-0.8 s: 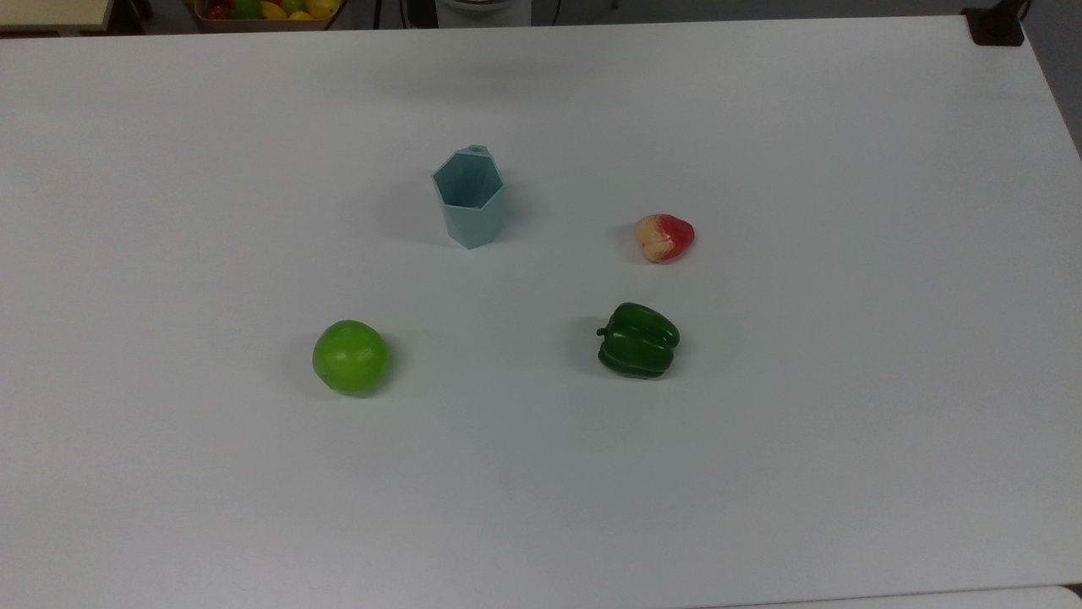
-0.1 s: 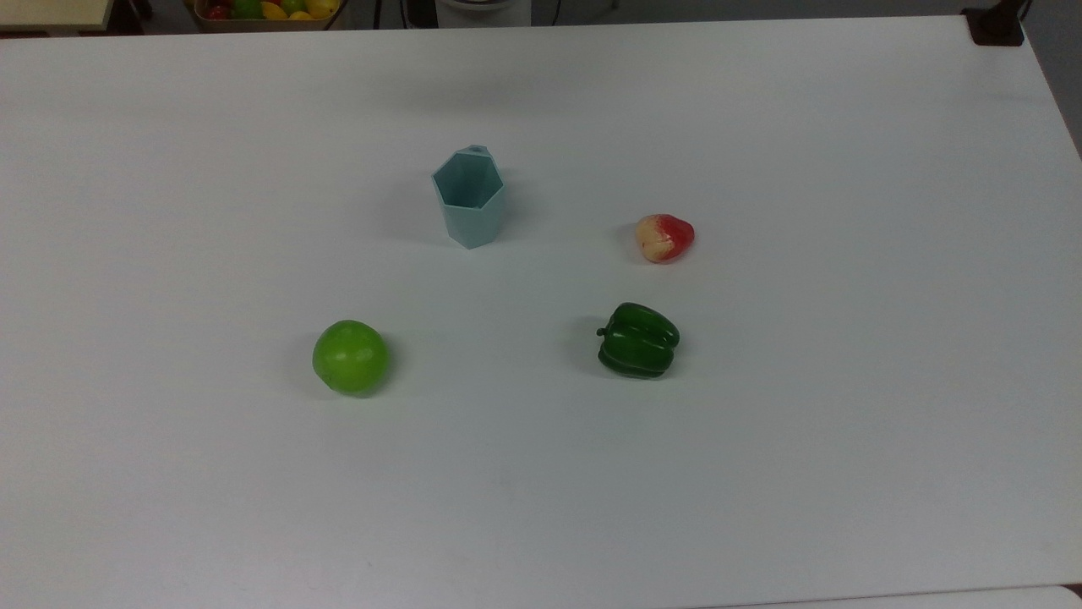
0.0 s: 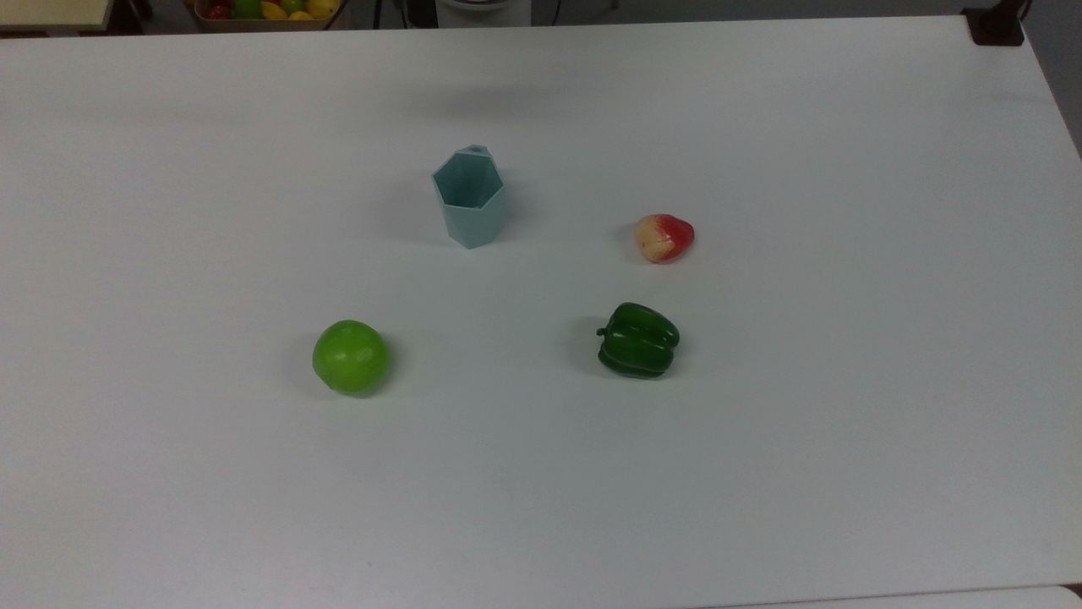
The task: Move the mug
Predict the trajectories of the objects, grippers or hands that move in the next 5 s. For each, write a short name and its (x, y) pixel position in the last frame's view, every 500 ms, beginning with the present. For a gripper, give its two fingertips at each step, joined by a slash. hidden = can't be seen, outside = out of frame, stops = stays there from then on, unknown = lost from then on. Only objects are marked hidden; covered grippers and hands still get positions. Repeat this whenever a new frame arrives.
light blue faceted mug: (470, 196) (470, 196) (470, 196) (470, 196) (470, 196) (470, 196) (470, 201) (470, 207) (468, 205) (496, 189) (558, 156)
gripper: (314, 0)/(398, 7) (367, 57)/(446, 60) (420, 110)/(491, 114) (438, 135)/(501, 140) (445, 146)/(501, 150) (455, 157)/(508, 162) (465, 166)/(499, 170) (473, 168)/(491, 170) (472, 165)/(490, 167) (484, 149)/(503, 151) (547, 114)/(566, 113)

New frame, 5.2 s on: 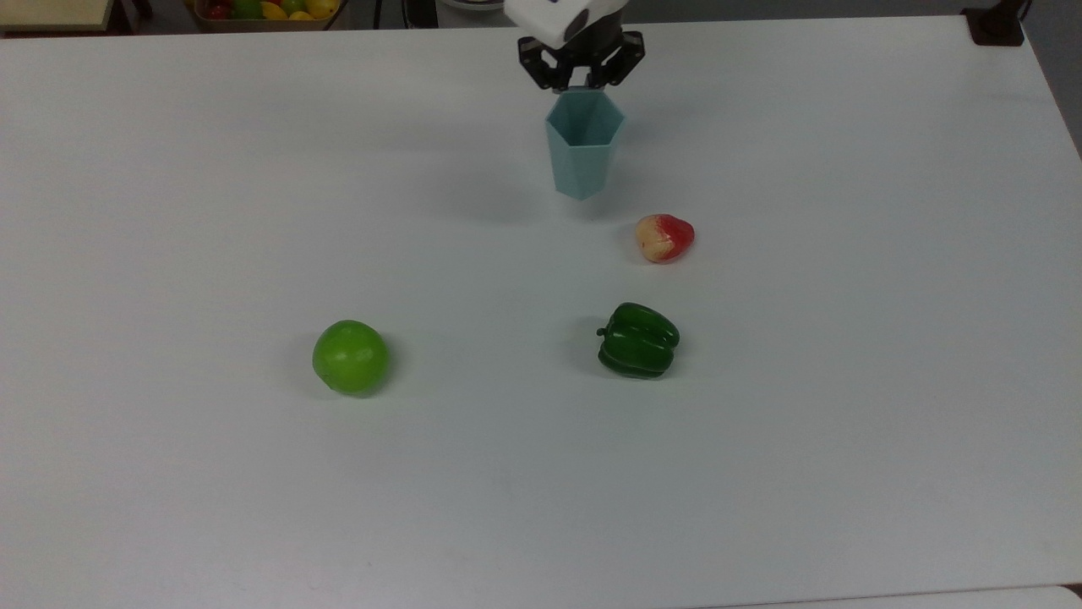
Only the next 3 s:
light blue faceted mug: (583, 142) (642, 146) (642, 162) stops
gripper: (569, 102)/(588, 101) (623, 109)/(641, 108) (623, 123)/(640, 122) (620, 128)/(638, 127) (602, 126)/(655, 122) (537, 73)/(611, 74) (364, 47)/(450, 60)

